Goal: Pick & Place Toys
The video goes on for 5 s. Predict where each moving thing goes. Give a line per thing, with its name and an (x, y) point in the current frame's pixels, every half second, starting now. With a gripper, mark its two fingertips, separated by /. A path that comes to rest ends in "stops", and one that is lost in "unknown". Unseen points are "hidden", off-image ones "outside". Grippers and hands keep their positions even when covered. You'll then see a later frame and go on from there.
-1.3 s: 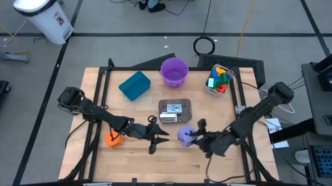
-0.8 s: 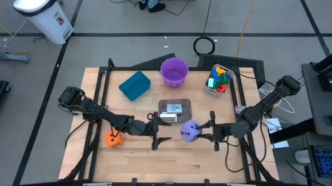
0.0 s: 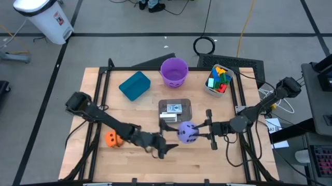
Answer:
purple die: (188, 132) (182, 132) (176, 132) (171, 131) (168, 131) (167, 130) (167, 130) (167, 130) (167, 130) (170, 128) (171, 128)
robot's left gripper: (179, 130)/(178, 144) (186, 125)/(188, 138) (186, 127)/(188, 141) (181, 127)/(184, 142) (171, 129)/(175, 144) (172, 127)/(176, 142) (169, 135)/(171, 150) (170, 130)/(170, 143) (168, 124)/(168, 137) (168, 125)/(169, 136) (167, 127)/(168, 136)
robot's right gripper: (193, 133)/(193, 129) (191, 136)/(190, 132) (190, 136)/(189, 133) (182, 143)/(180, 132) (175, 136)/(171, 127) (175, 142)/(171, 135) (175, 139)/(173, 133) (182, 139)/(182, 130) (187, 136)/(188, 127) stops

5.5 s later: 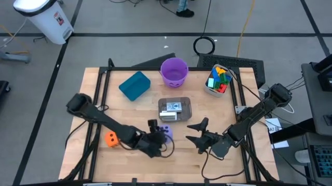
purple die: (165, 134) (144, 99) (132, 79) (134, 80) (137, 81) (138, 80) stops
orange die: (114, 138) (114, 138) (114, 138) (114, 138) (114, 138) (114, 138) (114, 138) (114, 138) (114, 138) (115, 136) (126, 134)
robot's left gripper: (166, 131)/(167, 139) (146, 97)/(150, 104) (131, 74)/(136, 78) (134, 76)/(139, 80) (140, 75)/(145, 79) (141, 75)/(146, 81) (138, 80)/(145, 91) (127, 118)/(133, 130) (107, 135)/(118, 145) (109, 139)/(120, 145) (130, 133)/(138, 143)

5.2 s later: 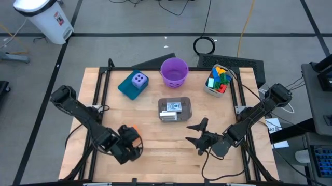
orange die: (132, 134) (131, 133) (130, 133) (130, 132) (130, 131) (131, 130) (132, 110) (129, 91) (125, 84) (129, 87) (131, 90)
robot's left gripper: (137, 135)/(143, 147) (135, 137)/(141, 148) (127, 129)/(132, 140) (126, 127)/(126, 138) (129, 127)/(132, 138) (130, 128)/(133, 135) (129, 114)/(132, 118) (126, 87)/(129, 91) (124, 83)/(128, 86) (128, 86)/(132, 89) (127, 88)/(134, 95)

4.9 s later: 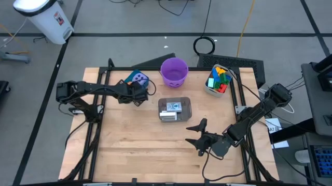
robot's left gripper: (128, 87)/(134, 93) (130, 83)/(139, 92) (124, 77)/(131, 89) (132, 93)/(136, 106) (127, 99)/(126, 112) (131, 104)/(128, 117) stops
robot's right gripper: (186, 138)/(186, 129) (186, 138)/(186, 129) (186, 137)/(186, 129) (185, 134)/(186, 125) (199, 123)/(198, 113) (207, 118)/(206, 109) (207, 114)/(206, 105) stops

